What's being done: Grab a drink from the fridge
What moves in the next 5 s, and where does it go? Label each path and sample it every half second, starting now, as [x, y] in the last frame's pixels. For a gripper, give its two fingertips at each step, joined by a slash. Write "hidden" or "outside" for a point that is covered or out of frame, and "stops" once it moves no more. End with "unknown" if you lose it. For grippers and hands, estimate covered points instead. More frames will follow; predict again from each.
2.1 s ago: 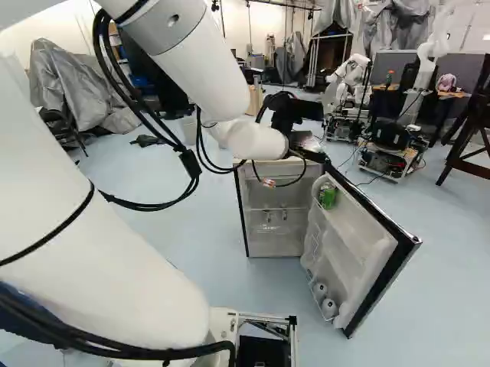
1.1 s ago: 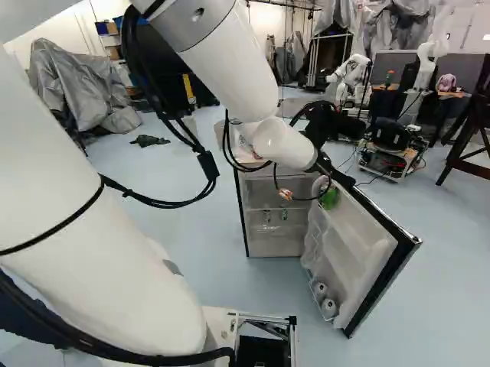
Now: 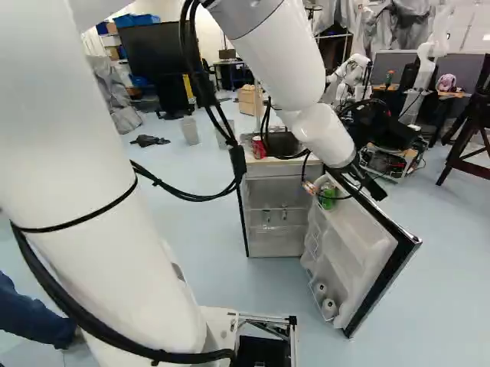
robot gripper: [382, 197]/[339, 180] [390, 198]/[347, 181] [399, 200]/[356, 183] [403, 201]/[360, 185] [402, 203]/[358, 188] [401, 204]/[357, 191] [401, 208]/[355, 193] [400, 212]/[352, 196] [399, 217]/[350, 200] [398, 221]/[348, 203] [396, 226]/[344, 207]

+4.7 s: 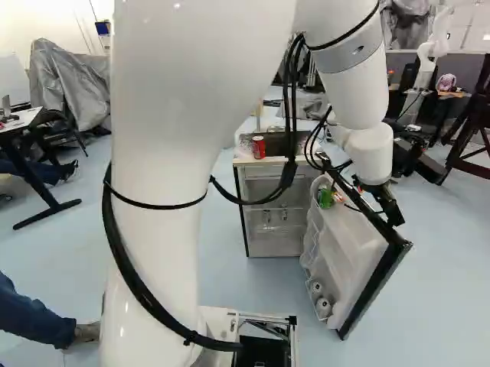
black mini fridge door: [354, 248] [349, 248] [341, 249] [331, 249] [320, 249] [310, 247] [302, 245] [297, 243] [293, 240] [291, 237] [290, 234]
robot gripper: [397, 223]/[347, 205] [395, 228]/[342, 209] [390, 233]/[335, 214] [382, 236]/[326, 217] [373, 237]/[316, 219] [363, 236]/[306, 220] [354, 235]/[297, 220] [346, 234]/[288, 220] [337, 231]/[279, 217] [328, 227]/[270, 212] [321, 222]/[262, 207]

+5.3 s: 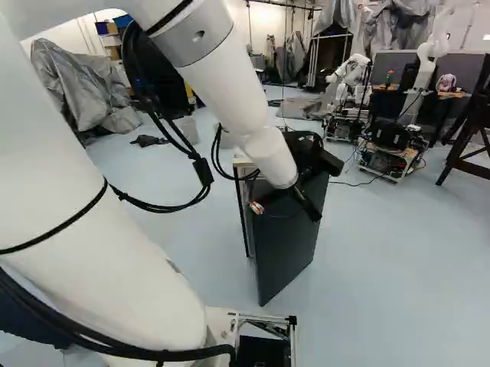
black mini fridge door: [289, 232] [287, 230] [287, 230] [287, 230] [287, 230] [287, 230] [286, 229] [285, 228] [283, 226] [282, 222] [281, 219]
robot gripper: [317, 219]/[258, 203] [319, 217]/[260, 200] [323, 222]/[257, 201] [326, 223]/[253, 202] [326, 227]/[254, 202] [324, 227]/[254, 202] [319, 225]/[252, 200] [314, 222]/[249, 198] [309, 217]/[246, 194] [302, 211]/[243, 190] [295, 205]/[240, 185]

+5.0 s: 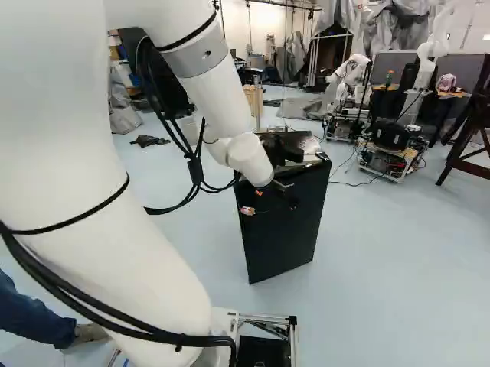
black mini fridge door: [281, 219] [280, 216] [280, 214] [280, 211] stops
robot gripper: [295, 205]/[240, 185] [288, 200]/[237, 180] [281, 194]/[235, 176] [275, 190]/[233, 172] [271, 186]/[232, 170] [268, 184]/[230, 169] [267, 183]/[230, 169] [267, 183]/[230, 169] [268, 182]/[230, 168] [267, 187]/[227, 173] [267, 175]/[226, 164]

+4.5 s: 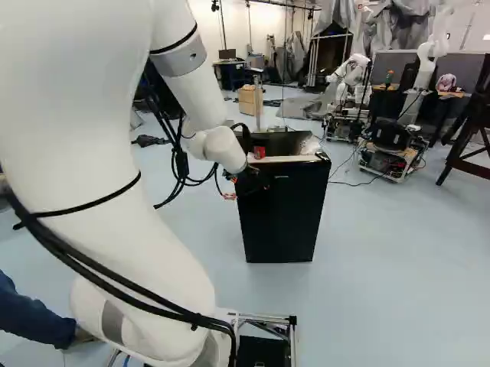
robot gripper: [267, 187]/[227, 173] [267, 175]/[226, 164] [266, 164]/[225, 155] [268, 153]/[227, 147] [269, 154]/[229, 148] [269, 155]/[232, 149] [269, 152]/[234, 146] [271, 147]/[237, 142] [273, 145]/[240, 141] [275, 143]/[242, 140] [274, 142]/[246, 141]

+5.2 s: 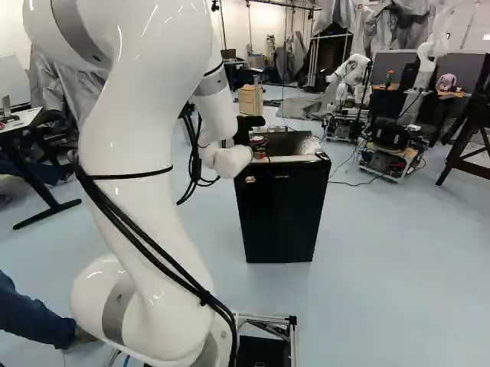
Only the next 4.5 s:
red soda can: [259, 148] [258, 146] [257, 140] [254, 142] [251, 144] [244, 152] [236, 164] [228, 175] [225, 181] [224, 182]
robot gripper: [268, 143]/[250, 142] [267, 141]/[249, 141] [266, 135]/[248, 135] [264, 137]/[245, 136] [261, 139]/[242, 138] [255, 147]/[235, 146] [246, 158]/[227, 158] [239, 169]/[219, 168] [236, 174]/[216, 174] [236, 175]/[215, 174]

